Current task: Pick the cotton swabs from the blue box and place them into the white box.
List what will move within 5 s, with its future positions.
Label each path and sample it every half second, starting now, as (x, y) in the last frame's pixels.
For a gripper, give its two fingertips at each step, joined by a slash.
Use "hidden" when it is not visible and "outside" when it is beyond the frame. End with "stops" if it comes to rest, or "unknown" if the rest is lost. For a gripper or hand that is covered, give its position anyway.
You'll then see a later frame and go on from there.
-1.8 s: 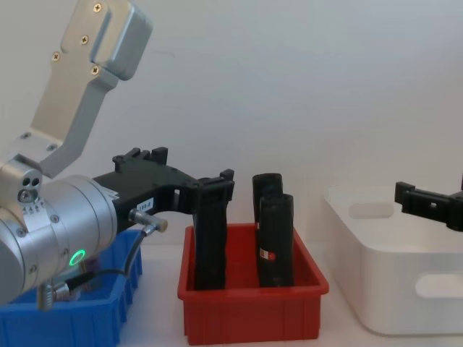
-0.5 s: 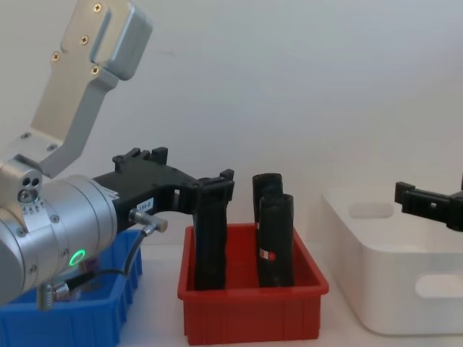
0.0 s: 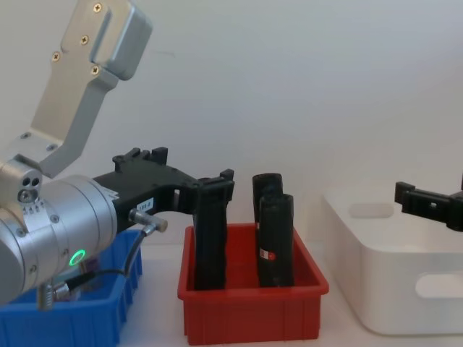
clear cotton swab jar with blue lid: (60, 291) (60, 291) (60, 291) (60, 291) (60, 291) (60, 291) (60, 291) (60, 291) (63, 290) (67, 269) (82, 219)
left gripper: (161, 155)/(227, 177) (148, 147)/(213, 170) (105, 165)/(169, 183) (66, 184)/(128, 198) (41, 212)/(102, 223) (30, 235)/(88, 245) (34, 252)/(87, 258) (42, 261)/(83, 265) (49, 262)/(83, 266) (52, 229)/(86, 233) (69, 176)/(102, 181)

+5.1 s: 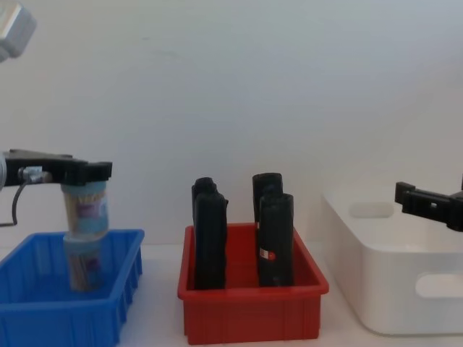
clear cotton swab jar with blue lid: (85, 209) (124, 177) (179, 158) (215, 146) (240, 141) (264, 136) stops
left gripper: (74, 165)/(106, 171) (114, 134)/(144, 138) (171, 112)/(198, 115) (210, 100)/(234, 102) (238, 94)/(260, 95) (265, 88)/(285, 88) (267, 88)/(287, 88) (268, 88)/(288, 88) (267, 87)/(288, 87) (266, 87)/(287, 87) (255, 84)/(290, 87)
right gripper: (402, 192)/(462, 181) (402, 192)/(462, 181) (402, 192)/(462, 181) (388, 190)/(449, 178) (365, 186)/(426, 171) (341, 183)/(402, 165) (291, 163)/(347, 138) (264, 154)/(317, 125) (252, 155)/(293, 131) (243, 157)/(269, 141) (243, 159)/(263, 145)

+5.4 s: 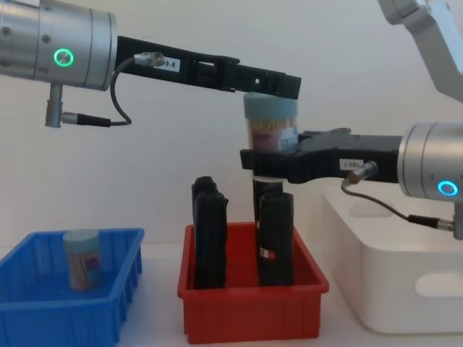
clear cotton swab jar with blue lid: (272, 137) (333, 133) (399, 144) (428, 196) (435, 270) (439, 286) (443, 287) stops
left gripper: (241, 80)/(294, 87) (236, 80)/(295, 87) (236, 80)/(295, 87) (236, 80)/(295, 87) (236, 80)/(295, 87) (236, 80)/(295, 87) (236, 80)/(295, 87) (231, 91)/(290, 101) (222, 110)/(282, 125) (212, 127)/(268, 147) (193, 140)/(252, 163)
right gripper: (247, 159)/(268, 145) (306, 154)/(328, 142) (371, 161)/(396, 152) (394, 186)/(427, 177) (391, 217)/(435, 207) (398, 202)/(446, 193) (407, 175)/(458, 167) (410, 169)/(462, 160) (410, 175)/(462, 166) (407, 184)/(462, 175) (403, 191)/(462, 180)

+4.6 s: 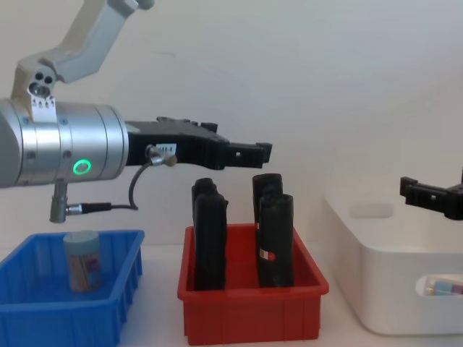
left gripper: (210, 130)/(265, 151) (189, 142)/(249, 166) (168, 152)/(234, 175) (161, 155)/(228, 177) stops
right gripper: (406, 187)/(462, 176) (402, 192)/(462, 181) (402, 192)/(462, 181) (402, 192)/(462, 181) (402, 192)/(462, 181) (385, 195)/(448, 183) (348, 200)/(406, 184) (308, 206)/(360, 189) (274, 213)/(320, 195) (251, 221)/(287, 202) (247, 218)/(270, 207)

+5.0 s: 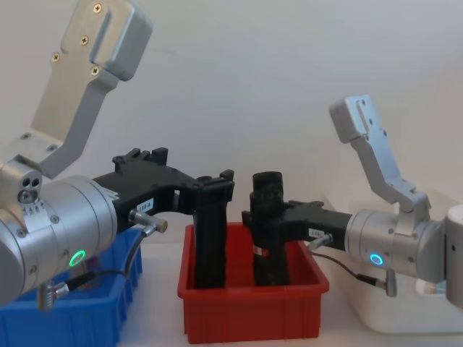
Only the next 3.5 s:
black garbage bag roll with label: (270, 249) (274, 202) (321, 168) (368, 135) (402, 160) (408, 249) (431, 261) (411, 265)
right gripper: (247, 218)/(270, 207) (256, 167)/(279, 159) (303, 130)/(327, 123) (350, 93)/(375, 87) (381, 119)/(408, 114) (374, 134)/(419, 123) (371, 131)/(429, 117) (372, 126)/(430, 113)

